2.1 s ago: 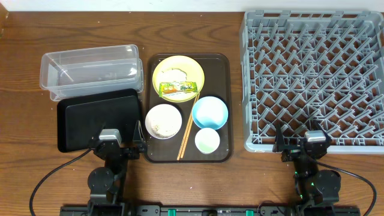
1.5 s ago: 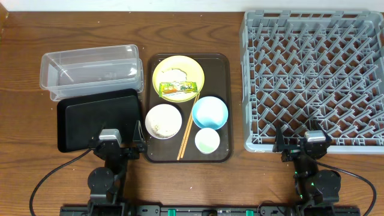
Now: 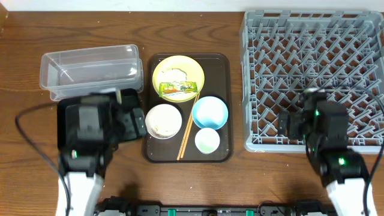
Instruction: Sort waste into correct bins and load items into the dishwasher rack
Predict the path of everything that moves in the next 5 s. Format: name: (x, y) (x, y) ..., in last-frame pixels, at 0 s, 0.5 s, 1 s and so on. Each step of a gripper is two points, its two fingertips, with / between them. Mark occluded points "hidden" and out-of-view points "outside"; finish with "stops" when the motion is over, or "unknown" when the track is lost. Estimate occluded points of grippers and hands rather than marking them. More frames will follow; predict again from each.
crumpled white napkin: (173, 76) (173, 76) (173, 76) (173, 76) hidden hidden hidden (125, 74) (122, 76) stops
robot's left gripper: (111, 120)/(142, 114) (123, 104)/(151, 98) (133, 59)/(162, 53) (158, 58)/(185, 55) (167, 74)/(189, 73) (177, 73)/(178, 73) (157, 53)/(157, 53) (114, 61)/(129, 57) (158, 74)/(176, 83) (167, 81)/(181, 95) (167, 82)/(181, 95)
robot's right gripper: (280, 111)/(313, 109) (274, 112)/(305, 110) stops

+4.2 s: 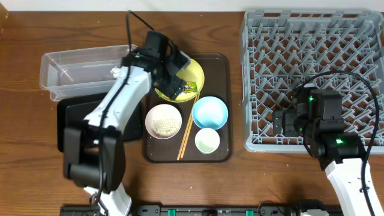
green-yellow snack wrapper: (178, 88) (178, 88) (178, 88) hidden (139, 60) (112, 61) hidden (103, 73) stops
white bowl: (163, 121) (163, 121) (163, 121) (163, 121) (163, 121) (163, 121) (163, 121) (163, 121) (163, 121) (161, 124) (153, 116)
rice: (164, 126) (164, 126) (164, 126) (164, 126) (164, 126) (164, 126) (164, 126) (164, 126) (164, 126) (162, 128) (154, 121)
robot's left gripper: (166, 78)/(181, 91) (167, 80)/(181, 94) (167, 82)/(180, 96) (172, 89)/(172, 90) (153, 60)/(154, 60) (99, 64)/(115, 60) (123, 81)/(142, 78) (168, 114)/(184, 114) (177, 126)/(183, 126) (178, 126)/(178, 126) (171, 113)/(172, 113)

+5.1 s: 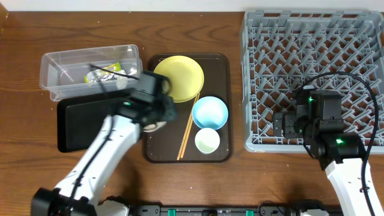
white bowl: (151, 114) (132, 112) (114, 108) (107, 105) (105, 103) (104, 100) (124, 94) (154, 112) (160, 119) stops
rice: (152, 119) (128, 121) (113, 123) (109, 124) (109, 124) (108, 123) stops
robot's left gripper: (165, 108)/(166, 108) (134, 102)/(134, 102) (113, 96)/(112, 96) (102, 96)/(102, 95) (102, 98)/(102, 97) (100, 93)/(100, 93) (119, 84)/(119, 83) (174, 110)/(175, 109) (173, 122)/(179, 122) (174, 115)/(188, 115) (192, 136)/(203, 138)

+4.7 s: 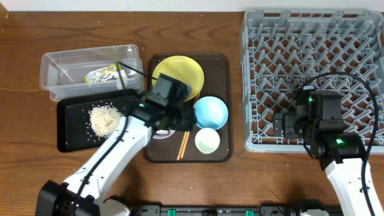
white cup: (207, 140) (206, 140) (203, 110) (205, 82) (213, 90) (218, 95) (218, 95) (219, 96) (220, 97) (220, 96) (225, 93)
robot's left gripper: (183, 120)/(197, 121) (196, 139)/(199, 139) (195, 119)/(196, 119) (200, 83)/(200, 83) (218, 99)/(218, 99) (215, 98)/(215, 98) (214, 97)/(214, 97) (217, 99)/(217, 99) (217, 99)/(217, 99) (216, 99)/(217, 98) (197, 98)/(202, 96)
robot's right gripper: (273, 117)/(304, 115) (273, 117)/(304, 115) (273, 109)/(304, 107) (237, 102)/(255, 91) (215, 108)/(222, 90) (222, 105)/(228, 89) (221, 106)/(227, 87) (222, 106)/(226, 88) (218, 108)/(222, 91) (219, 105)/(221, 96) (224, 99)/(229, 92)

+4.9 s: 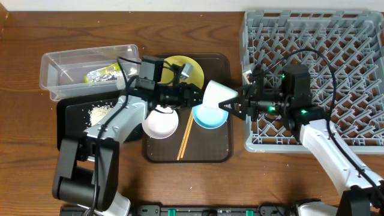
white cup: (220, 96) (248, 84) (277, 71) (297, 85) (309, 103) (313, 106) (316, 109) (318, 110) (317, 112) (316, 114) (316, 115)
robot's left gripper: (205, 99)/(210, 97) (159, 98)/(166, 96) (137, 107)/(146, 105) (136, 107)/(145, 105) (136, 108)/(145, 106) (136, 108)/(145, 106) stops
robot's right gripper: (221, 102)/(226, 94) (237, 89)/(247, 86) (281, 65)/(297, 64) (297, 92)/(314, 94) (304, 100)/(320, 103) (307, 101)/(323, 106) (312, 103)/(327, 109) (314, 104)/(329, 110) (318, 100)/(334, 106) (312, 111)/(327, 116) (307, 110)/(328, 118)

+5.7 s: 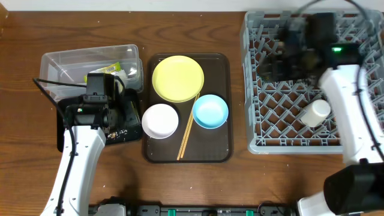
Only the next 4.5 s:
light blue bowl: (210, 112) (210, 112) (209, 112) (212, 107) (232, 67) (259, 17) hidden hidden hidden hidden
robot's right gripper: (257, 71)/(276, 70) (213, 95)/(227, 89) (222, 104)/(223, 104) (224, 105)/(224, 105) (250, 56)/(250, 56) (298, 13)/(298, 13) (299, 21)/(299, 21) (283, 31)/(283, 31) (268, 48)/(274, 47) (247, 43)/(263, 40)

